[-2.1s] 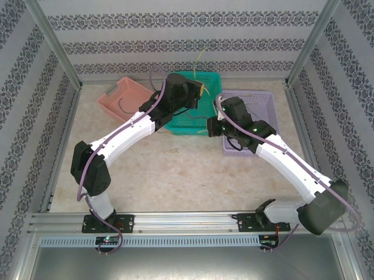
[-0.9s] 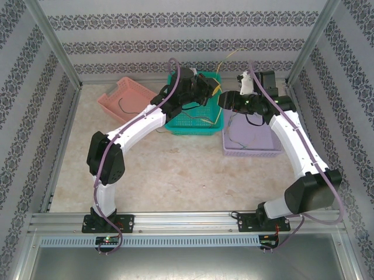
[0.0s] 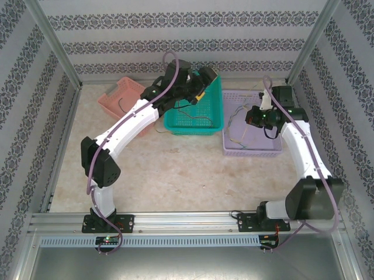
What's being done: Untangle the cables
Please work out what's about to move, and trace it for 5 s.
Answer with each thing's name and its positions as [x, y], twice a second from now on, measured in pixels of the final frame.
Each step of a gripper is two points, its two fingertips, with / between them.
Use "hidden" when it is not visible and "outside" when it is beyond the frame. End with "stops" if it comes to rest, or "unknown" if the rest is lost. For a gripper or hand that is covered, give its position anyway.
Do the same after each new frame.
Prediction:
yellow-green twisted cable: [244, 114] [240, 121] stops
yellow-green twisted cable: [160, 131] [160, 131] [160, 131] [160, 131] [162, 131] [161, 132] [159, 132] [158, 133] [166, 127] [170, 126] [180, 122]
robot's left gripper: [204, 92]/[215, 77] [185, 104]/[196, 92] [159, 132]/[169, 123] [151, 155]/[156, 148] [160, 143]/[162, 134] [167, 132]/[167, 128] [163, 134]/[163, 134] [152, 141]/[152, 141] [164, 134]/[164, 134] [170, 132]/[170, 132] [182, 133]/[182, 133]
robot's right gripper: [247, 118]/[247, 119] [242, 127]/[242, 127] [240, 116]/[248, 121] [229, 122]/[237, 124] [223, 128]/[232, 130] [225, 127]/[233, 130] [225, 128]/[233, 131] [204, 129]/[212, 133] [183, 112]/[185, 123] [190, 113]/[190, 117] [203, 99]/[203, 99]

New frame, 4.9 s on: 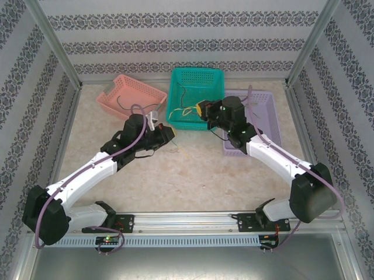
yellow-green twisted cable: [175, 124] [201, 116] [212, 97] [207, 95] [203, 94] [201, 95] [199, 98] [210, 109] [209, 117] [204, 113] [202, 115]
robot's left gripper: [176, 133]/[176, 133] [203, 140]/[203, 140] [196, 134]/[209, 136] [186, 91]/[187, 84] [196, 86]/[197, 80] [194, 84]/[193, 76] [199, 80]/[199, 79] [187, 84]/[187, 84] [164, 96]/[173, 97] [162, 103]/[166, 88] [177, 97]/[175, 84]
robot's right gripper: [198, 105]/[198, 105] [212, 85]/[212, 86] [221, 74]/[222, 74] [218, 69]/[218, 69] [211, 67]/[211, 67] [209, 69]/[209, 69] [207, 72]/[207, 72] [204, 87]/[205, 87] [201, 103]/[201, 103] [197, 98]/[197, 98] [189, 102]/[190, 102]

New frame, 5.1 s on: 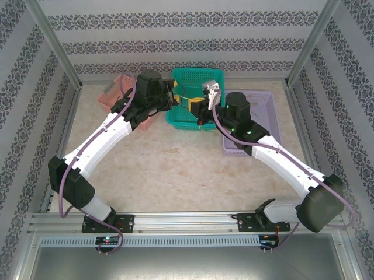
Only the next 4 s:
yellow-green twisted cable: [202, 115] [198, 118] [194, 121] [219, 128] [238, 131] [237, 126] [236, 122] stops
robot's left gripper: [177, 95]/[175, 85] [179, 80]/[179, 79] [184, 74]/[184, 74] [160, 55]/[175, 46] [167, 74]/[184, 67] [170, 111]/[187, 106] [165, 115]/[182, 109] [131, 134]/[152, 124] [105, 142]/[127, 142]
robot's right gripper: [189, 102]/[189, 102] [185, 109]/[186, 109] [179, 113]/[180, 113] [206, 115]/[206, 115] [241, 101]/[242, 101] [233, 109]/[237, 110] [247, 94]/[257, 99] [258, 113]/[276, 125] [247, 135]/[269, 136]

